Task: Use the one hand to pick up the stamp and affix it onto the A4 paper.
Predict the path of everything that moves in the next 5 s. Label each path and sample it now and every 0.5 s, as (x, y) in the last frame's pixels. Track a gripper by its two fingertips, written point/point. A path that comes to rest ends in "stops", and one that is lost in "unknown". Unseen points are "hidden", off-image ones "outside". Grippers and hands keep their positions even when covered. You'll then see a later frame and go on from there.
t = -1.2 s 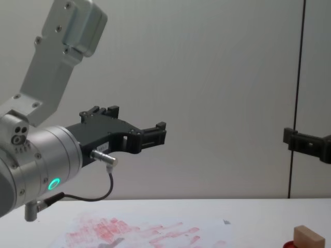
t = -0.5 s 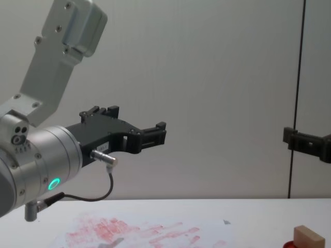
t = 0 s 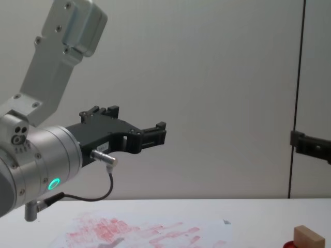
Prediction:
wooden block stamp: (309, 241) (309, 241) (309, 241) (309, 241) (308, 241) (307, 241) (299, 236) (274, 212) (226, 198) (209, 218) (192, 239)
right gripper: (294, 138)/(330, 129) (322, 172)/(330, 163) (309, 200)/(330, 190) (296, 228)/(330, 217) (289, 241)/(324, 231) (287, 244)/(313, 235) (288, 237)/(304, 232) (263, 213)/(278, 208) (215, 198)/(231, 194) (199, 221)/(216, 215) (183, 243)/(201, 236)

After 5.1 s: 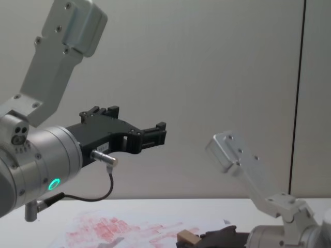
wooden block stamp: (189, 243) (193, 245) (198, 237) (218, 198) (283, 192) (310, 212) (312, 227) (310, 234) (309, 239) (308, 243) (308, 243)
right gripper: (179, 247)/(198, 240) (184, 247)/(202, 244) (190, 239)/(207, 237) (209, 199)/(225, 195) (272, 193)/(287, 189) (299, 213)/(315, 209) (301, 228)/(317, 224) (295, 235)/(319, 227) (287, 239)/(322, 229) (283, 230)/(325, 218) (283, 200)/(327, 190)

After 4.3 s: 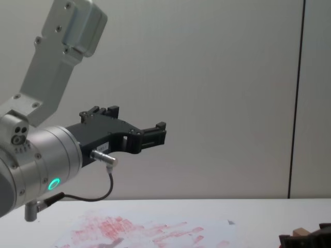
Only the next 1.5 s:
right gripper: (283, 242)/(324, 229) (283, 212)/(326, 201) (283, 183)/(328, 173) (283, 159)/(329, 150)

